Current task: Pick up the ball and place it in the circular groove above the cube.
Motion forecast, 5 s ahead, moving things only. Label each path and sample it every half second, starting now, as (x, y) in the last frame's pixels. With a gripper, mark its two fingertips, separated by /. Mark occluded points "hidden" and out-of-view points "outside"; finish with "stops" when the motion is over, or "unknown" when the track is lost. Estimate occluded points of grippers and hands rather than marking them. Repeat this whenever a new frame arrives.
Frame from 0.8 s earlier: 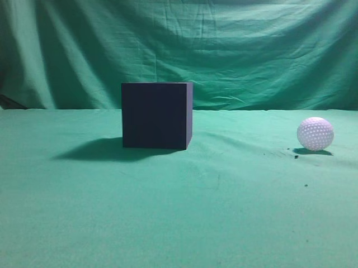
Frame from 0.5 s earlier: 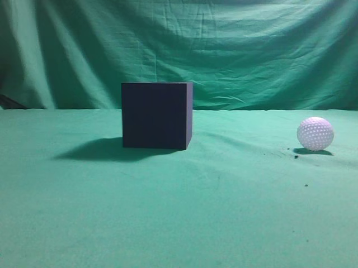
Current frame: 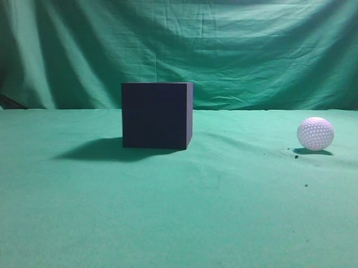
white golf ball: (315, 134) (315, 134) (315, 134) (315, 134) (315, 134) (315, 134) (315, 134) (315, 134) (312, 130) (243, 27) (172, 38)
robot's right gripper: outside outside outside outside outside (331, 84)/(339, 83) (297, 130)/(333, 122) (285, 142)/(321, 134) (293, 138)/(315, 133) (226, 23)/(247, 29) (144, 38)/(164, 42)

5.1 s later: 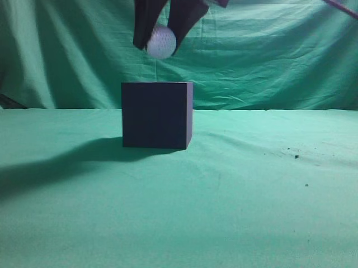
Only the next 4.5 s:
white golf ball: (161, 42) (161, 79) (160, 82) stops
robot's right gripper: (145, 48)/(165, 51) (146, 71)/(169, 71) (152, 44)/(168, 45) outside outside stops

